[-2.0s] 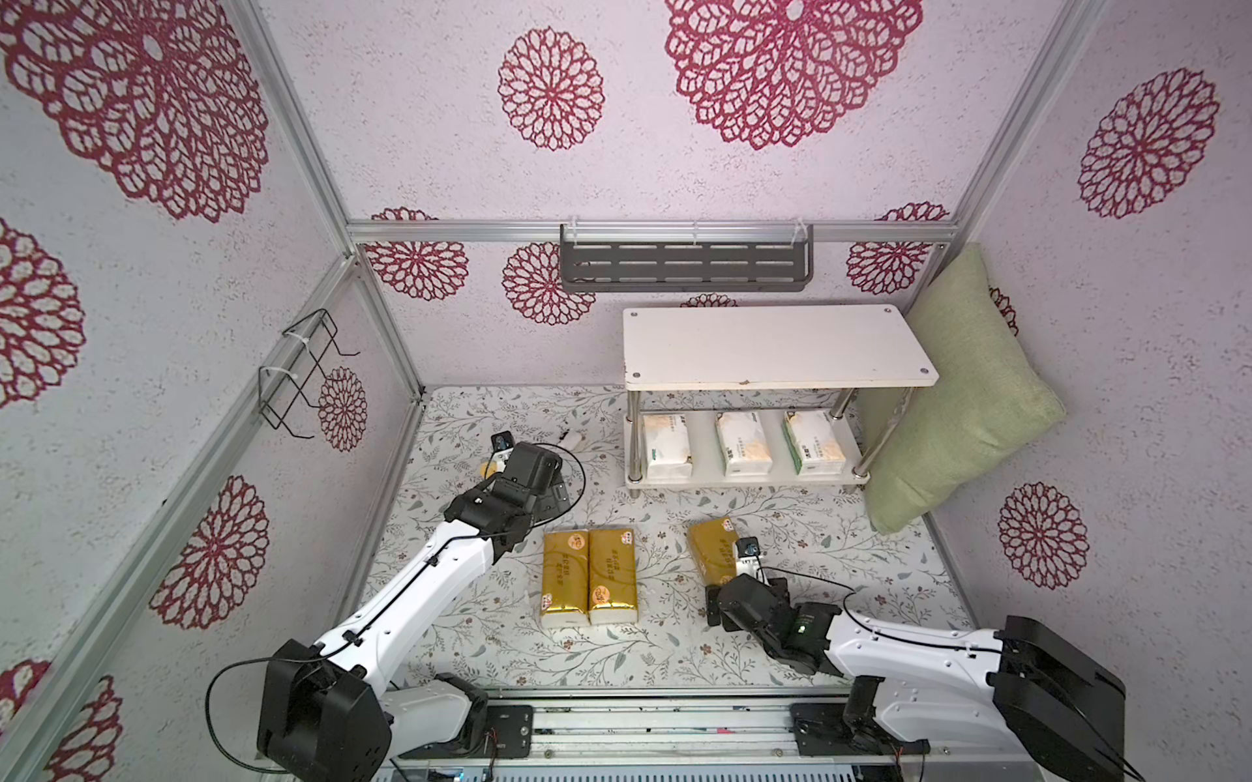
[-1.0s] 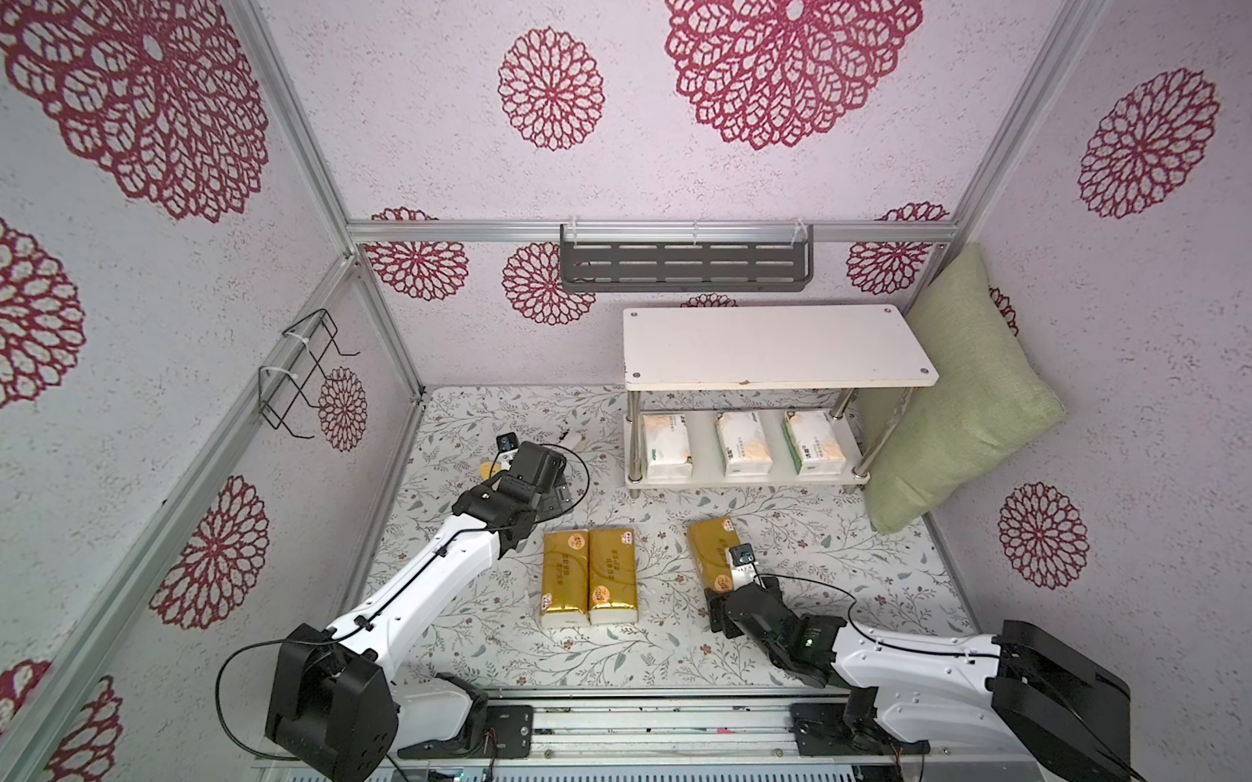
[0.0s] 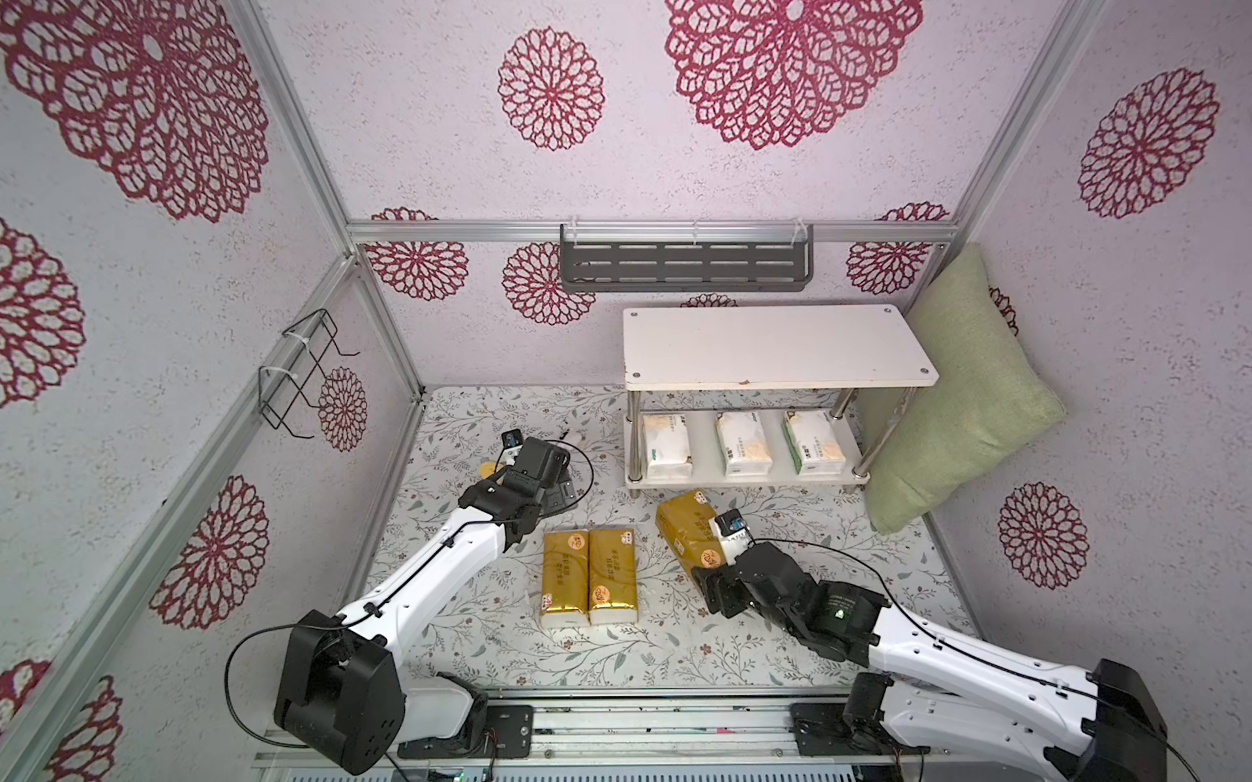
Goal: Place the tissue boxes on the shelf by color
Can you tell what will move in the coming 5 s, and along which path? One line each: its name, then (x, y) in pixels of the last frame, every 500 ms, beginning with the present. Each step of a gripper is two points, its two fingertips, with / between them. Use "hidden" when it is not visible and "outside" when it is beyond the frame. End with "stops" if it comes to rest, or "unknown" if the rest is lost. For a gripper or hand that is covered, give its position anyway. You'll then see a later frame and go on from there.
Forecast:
gold tissue pack: (694, 536) (718, 489) (753, 428) (788, 354) (857, 311) (872, 323) (867, 323) stops
robot's right gripper: (693, 573)/(729, 555) (716, 542)/(753, 523) (745, 493)/(786, 475) (777, 396)/(826, 386) (843, 344)/(893, 342) (861, 343)/(907, 345) (850, 347)/(906, 347) stops

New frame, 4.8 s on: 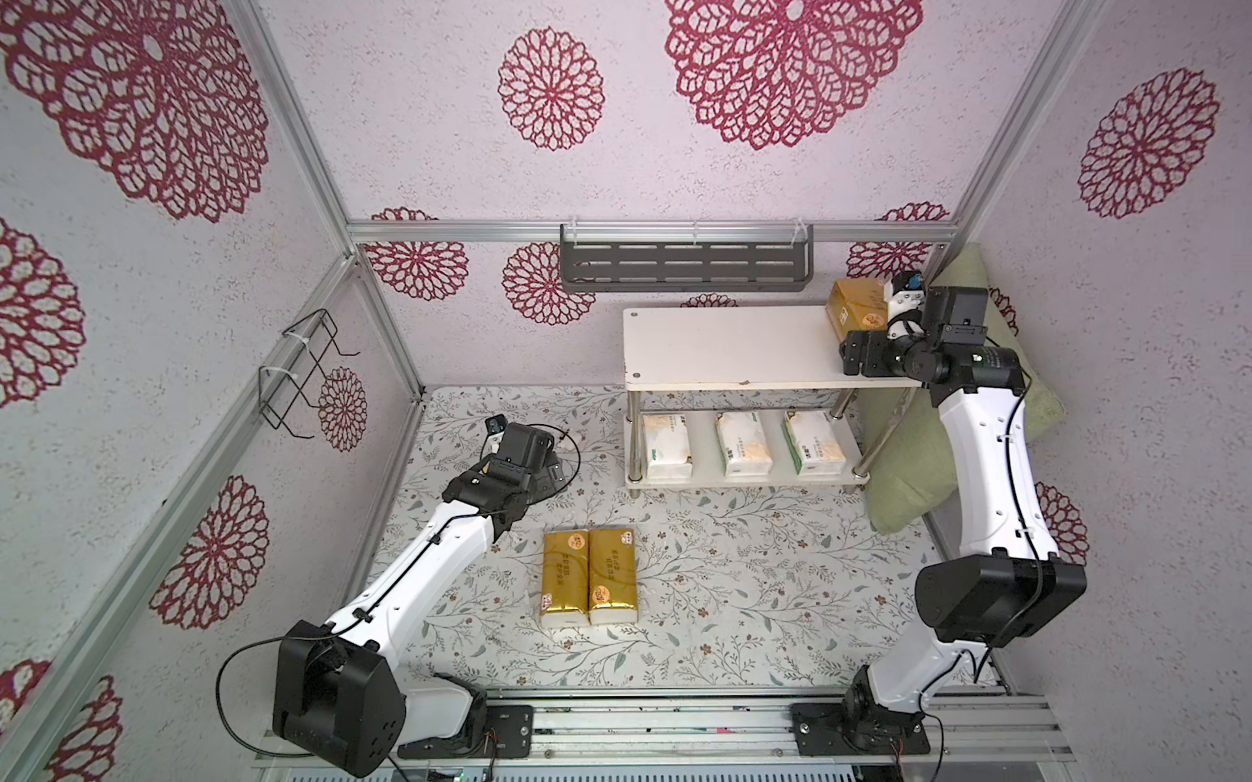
robot's left gripper: (502, 488)/(551, 470) (502, 488)/(552, 470) (502, 488)/(551, 470) (502, 488)/(552, 470) (503, 488)/(552, 470) (511, 489)/(560, 472) (554, 514)/(603, 504) (575, 547)/(625, 541) (587, 554)/(637, 550) (592, 556)/(642, 553) (596, 557)/(643, 555)
robot's right gripper: (844, 347)/(898, 347) (844, 354)/(902, 354) (848, 350)/(907, 349) (861, 337)/(924, 336) (874, 318)/(941, 321) (871, 317)/(936, 323) (793, 410)/(847, 407) (736, 521)/(783, 512) (722, 541)/(768, 530) (734, 541)/(782, 532) (735, 546)/(783, 537)

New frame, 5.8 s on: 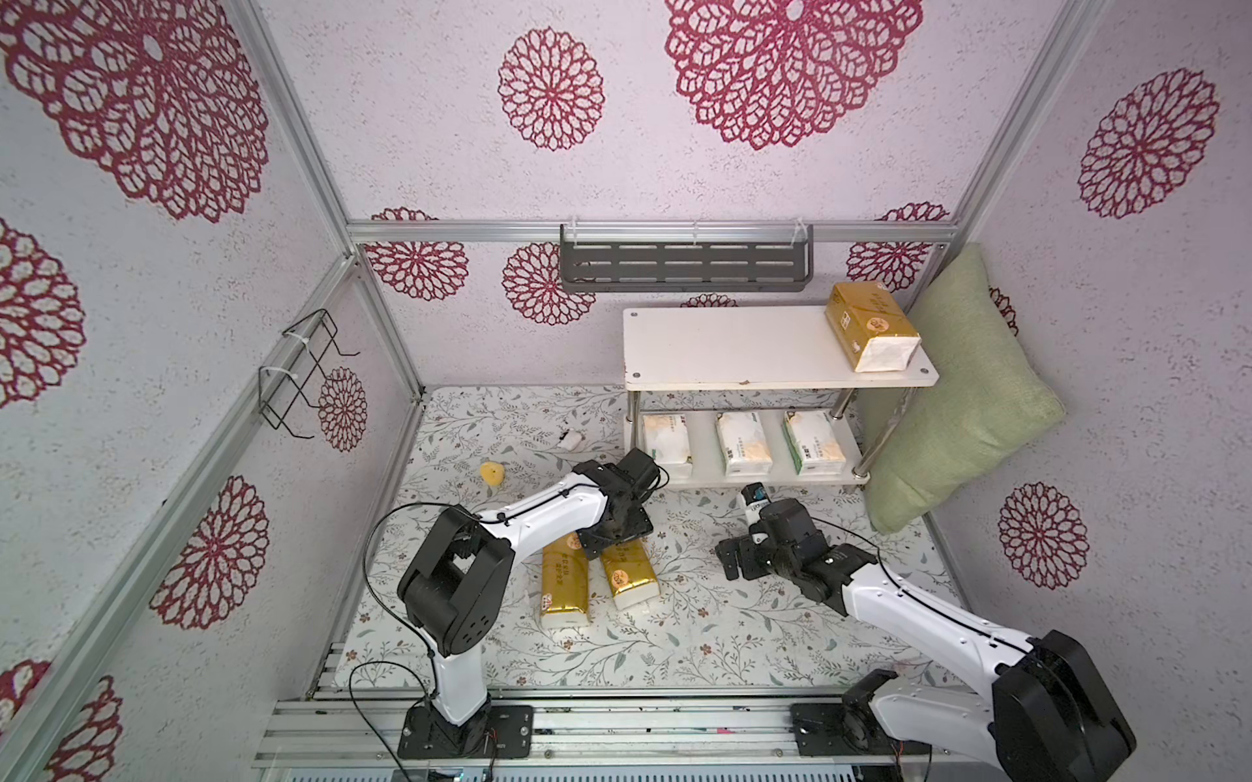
gold tissue pack: (626, 565) (618, 551) (620, 545) stops
robot's left gripper: (599, 550)/(637, 533) (590, 544)/(624, 519) (580, 533)/(618, 505) (523, 504)/(564, 473) (488, 517)/(530, 485) (482, 519)/(524, 486) (482, 522)/(523, 490) stops
robot's right gripper: (717, 551)/(762, 538) (687, 565)/(727, 542) (657, 571)/(694, 541) (631, 565)/(669, 535) (616, 565)/(654, 538) (604, 558)/(646, 533) (602, 564)/(646, 542) (606, 566)/(650, 547) (605, 571)/(648, 552) stops

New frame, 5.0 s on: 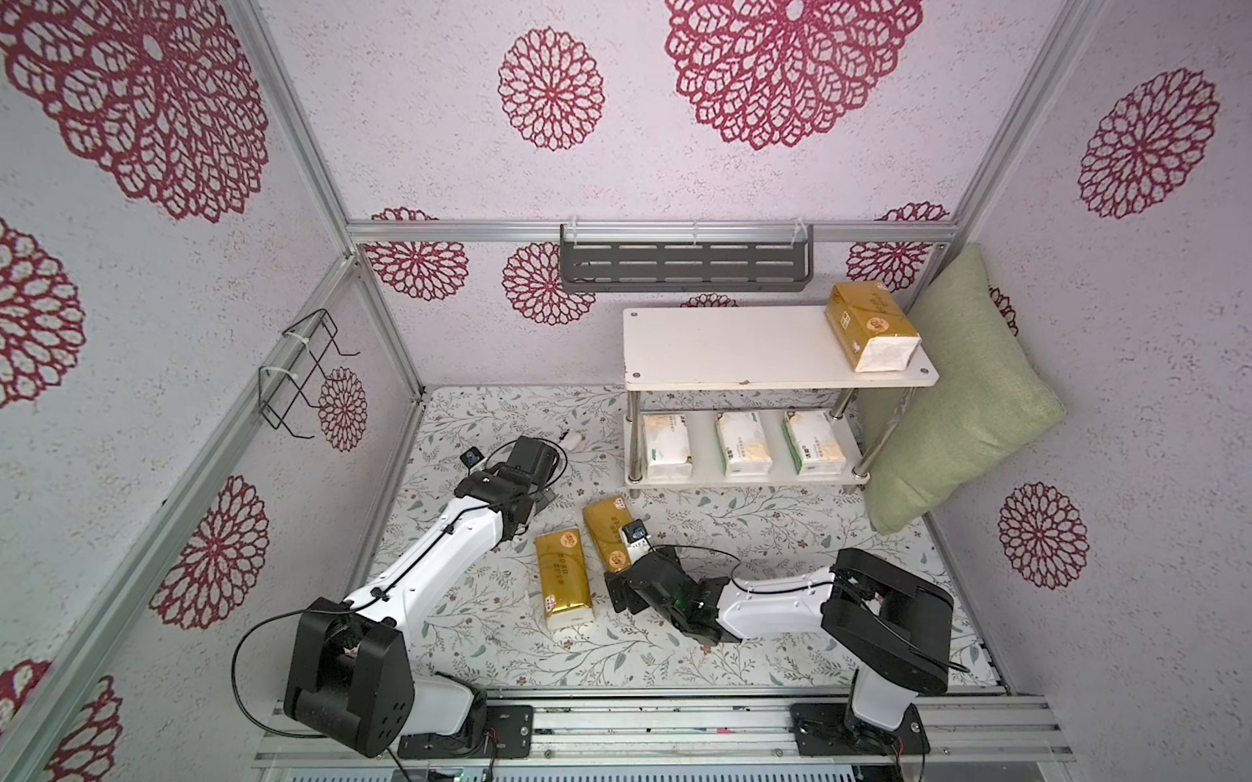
gold tissue pack: (612, 540) (609, 538) (612, 535) (606, 516) (614, 457) (653, 380) (745, 322) (767, 321) stops
robot's left gripper: (491, 525)/(531, 493) (492, 526)/(533, 494) (493, 527)/(533, 495) (474, 524)/(514, 491) (460, 522)/(500, 489) stops
robot's right gripper: (606, 576)/(648, 555) (604, 576)/(647, 554) (612, 574)/(648, 554) (614, 558)/(649, 534) (609, 510)/(644, 484) (651, 420)/(693, 401) (734, 360)/(782, 353) (751, 358)/(801, 354) (761, 346)/(815, 345) stops

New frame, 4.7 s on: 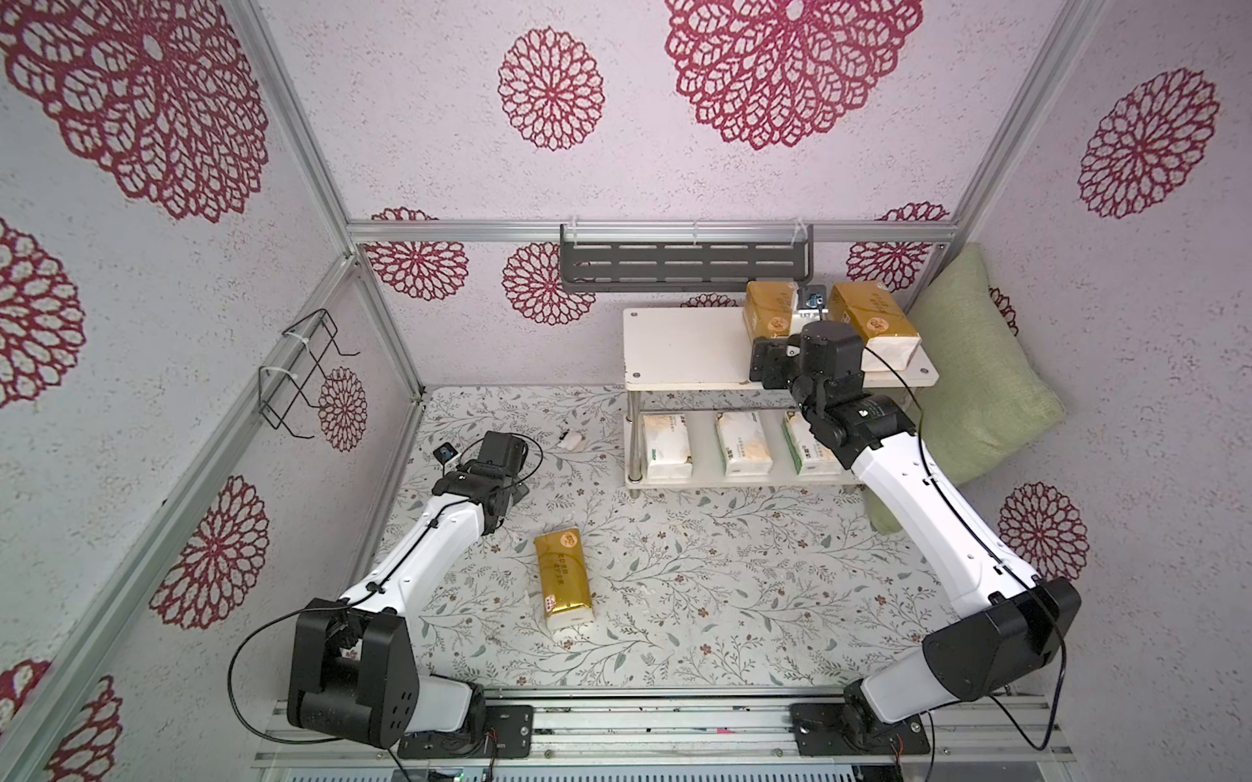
robot's left gripper: (462, 520)/(502, 488) (462, 522)/(502, 490) (462, 523)/(502, 490) (462, 523)/(502, 490) (462, 524)/(502, 491) (462, 524)/(502, 491) (462, 524)/(502, 491) (462, 524)/(502, 491) (461, 524)/(501, 492) (491, 529)/(536, 502) (514, 554)/(561, 530)
robot's right gripper: (760, 340)/(813, 340) (757, 340)/(808, 341) (755, 341)/(809, 343) (754, 341)/(808, 343) (754, 340)/(808, 343) (757, 337)/(815, 339) (756, 325)/(816, 326) (761, 310)/(822, 311) (767, 302)/(833, 297) (743, 403)/(800, 386) (706, 517)/(749, 499)

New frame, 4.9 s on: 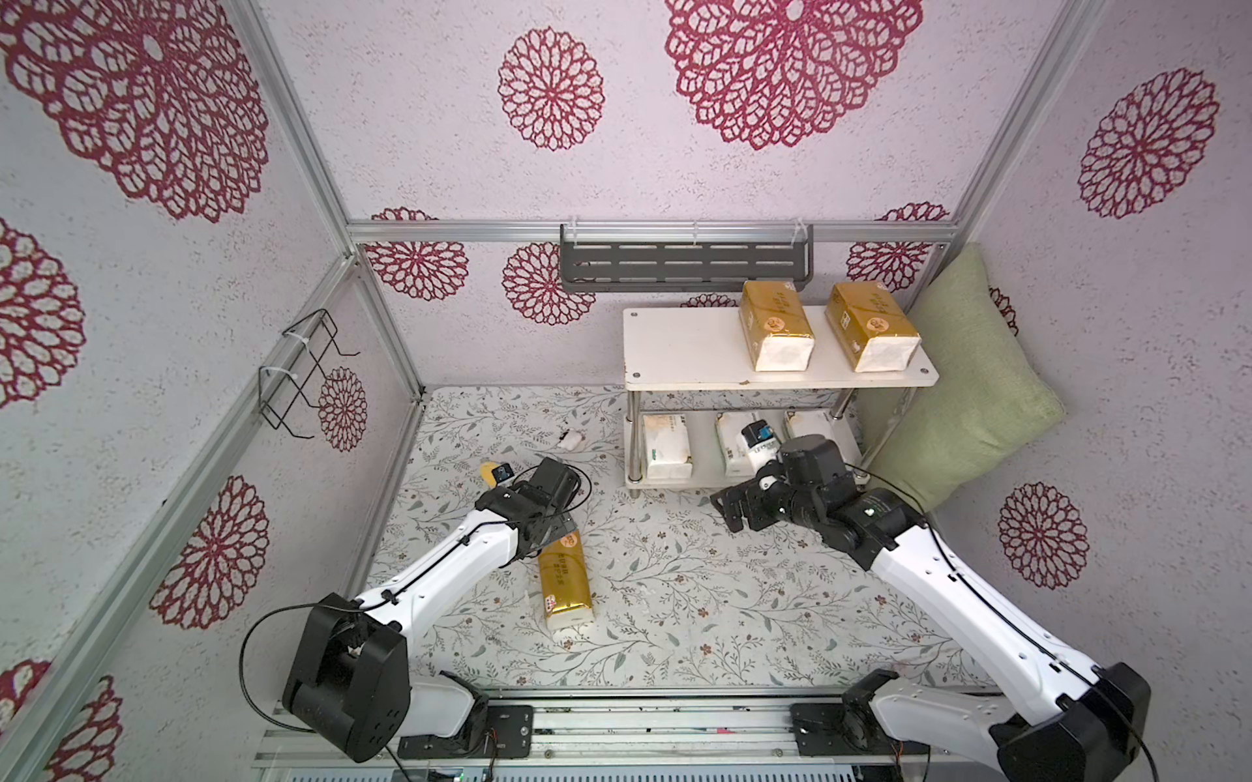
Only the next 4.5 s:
gold tissue pack: (563, 579) (563, 579) (564, 578) (572, 572) (591, 551) (596, 543) stops
robot's left gripper: (508, 546)/(555, 522) (534, 555)/(582, 538) (542, 565)/(587, 555) (546, 562)/(586, 545) (563, 547)/(597, 518) (561, 535)/(594, 502) (511, 510)/(554, 480) (488, 512)/(533, 482) stops
robot's right gripper: (712, 499)/(757, 480) (685, 527)/(726, 507) (670, 537)/(710, 516) (665, 551)/(703, 527) (652, 562)/(687, 532) (622, 566)/(653, 529) (605, 563)/(637, 527) (599, 568)/(631, 533) stops

